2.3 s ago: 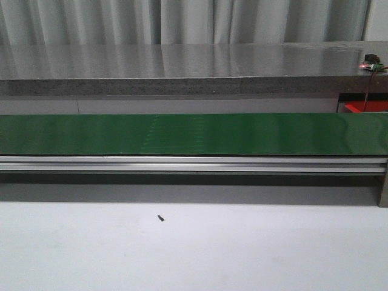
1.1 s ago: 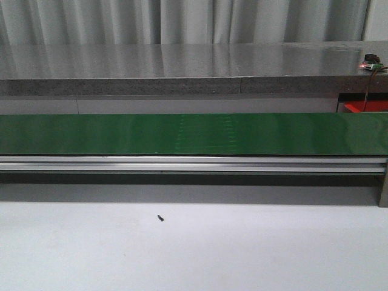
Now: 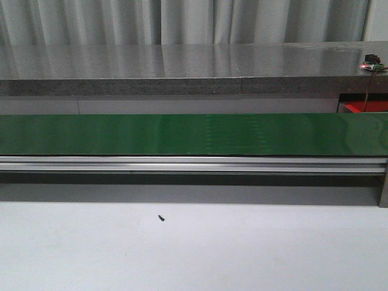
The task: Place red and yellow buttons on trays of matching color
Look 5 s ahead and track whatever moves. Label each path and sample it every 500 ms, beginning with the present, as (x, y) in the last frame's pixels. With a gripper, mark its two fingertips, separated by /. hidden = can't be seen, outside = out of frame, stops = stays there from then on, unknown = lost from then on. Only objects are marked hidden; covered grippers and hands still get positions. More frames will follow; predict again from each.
red push button: hidden hidden hidden hidden (2, 131) (6, 123) (12, 119) (21, 118) (35, 118) (50, 118) (65, 118)

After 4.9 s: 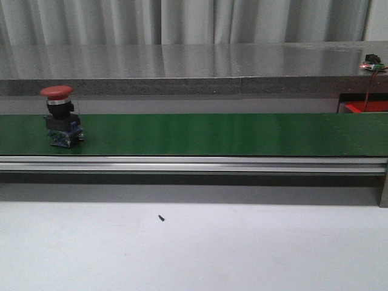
red push button: (62, 118) (78, 118) (93, 118) (104, 118) (116, 118) (129, 117) (142, 117) (154, 117) (169, 117) (184, 117) (215, 102)
yellow push button: hidden hidden hidden hidden hidden (4, 124) (7, 122) (13, 120) (26, 119) (41, 119) (55, 119)
robot's right gripper: outside outside outside outside outside outside outside (270, 21)/(315, 17) (182, 61)/(220, 57) (173, 104)/(204, 95) (187, 99)/(206, 94)

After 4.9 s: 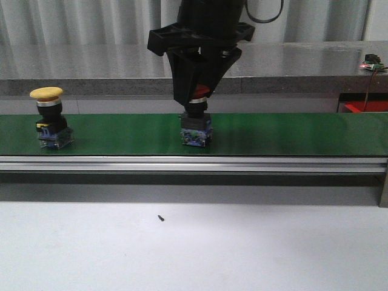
red push button: (196, 116) (291, 43) hidden hidden hidden hidden hidden hidden hidden hidden hidden
yellow push button: (52, 119) (68, 119) (84, 119) (98, 119) (111, 119) (124, 119) (139, 119) (153, 118) (168, 118) (182, 118) (196, 118)
robot's right gripper: (186, 101)/(205, 96) (267, 15)/(288, 14) outside outside outside outside outside outside (310, 29)/(340, 33) (239, 49)/(268, 51) (209, 74)/(236, 75)

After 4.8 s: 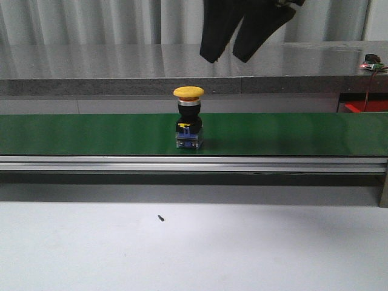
yellow push button: (189, 118) (203, 118) (213, 118) hidden hidden hidden hidden hidden hidden hidden hidden
robot's right gripper: (215, 58)/(243, 59) (207, 87)/(234, 87) (204, 114)/(226, 112) (223, 85)/(242, 85) outside/(382, 1) outside outside outside outside outside outside

